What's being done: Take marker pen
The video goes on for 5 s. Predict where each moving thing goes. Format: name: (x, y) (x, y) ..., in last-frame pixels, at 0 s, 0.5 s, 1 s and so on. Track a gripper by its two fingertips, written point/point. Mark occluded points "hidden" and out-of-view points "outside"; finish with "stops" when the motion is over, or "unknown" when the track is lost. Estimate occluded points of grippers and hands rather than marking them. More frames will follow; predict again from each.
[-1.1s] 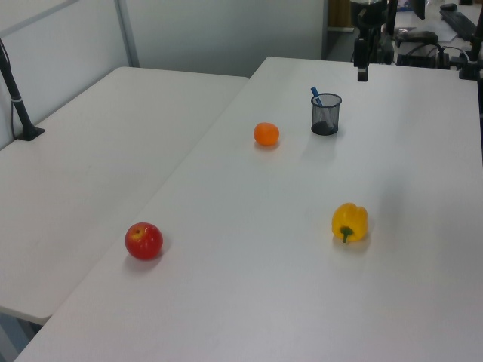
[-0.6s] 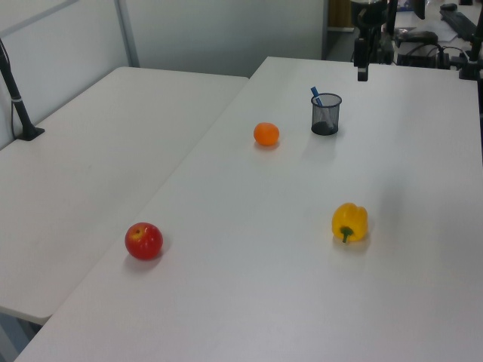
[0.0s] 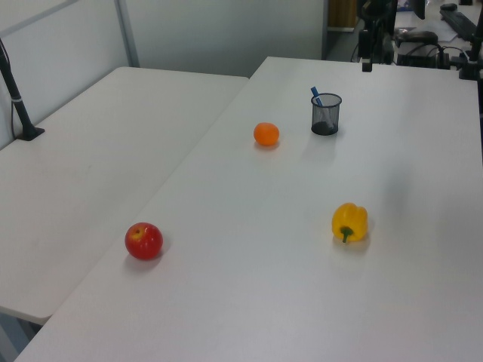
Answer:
blue and white marker pen: (322, 107) (322, 107) (322, 107) (322, 107) (322, 107) (322, 107) (323, 107) (322, 102) (319, 81) (319, 75) (332, 109)
gripper: (377, 55)/(367, 71) (372, 47)/(361, 62) (346, 55)/(330, 68) (329, 71)/(314, 83) (319, 82)/(309, 88) (317, 86)/(309, 91) (316, 90)/(312, 93) (315, 89)/(311, 92) (312, 55)/(308, 57) (309, 51)/(305, 53) (313, 92)/(310, 95)

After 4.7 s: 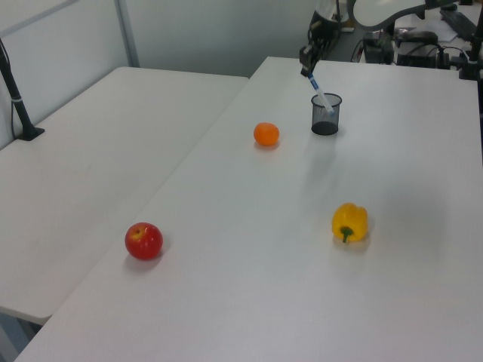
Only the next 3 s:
blue and white marker pen: (320, 93) (343, 126) (343, 150) (337, 173) (331, 185) stops
gripper: (308, 72)/(304, 74) (322, 109)/(320, 113) (328, 138)/(326, 142) (320, 151)/(317, 156) (321, 144)/(314, 157) (327, 123)/(316, 141) (363, 74)/(355, 92)

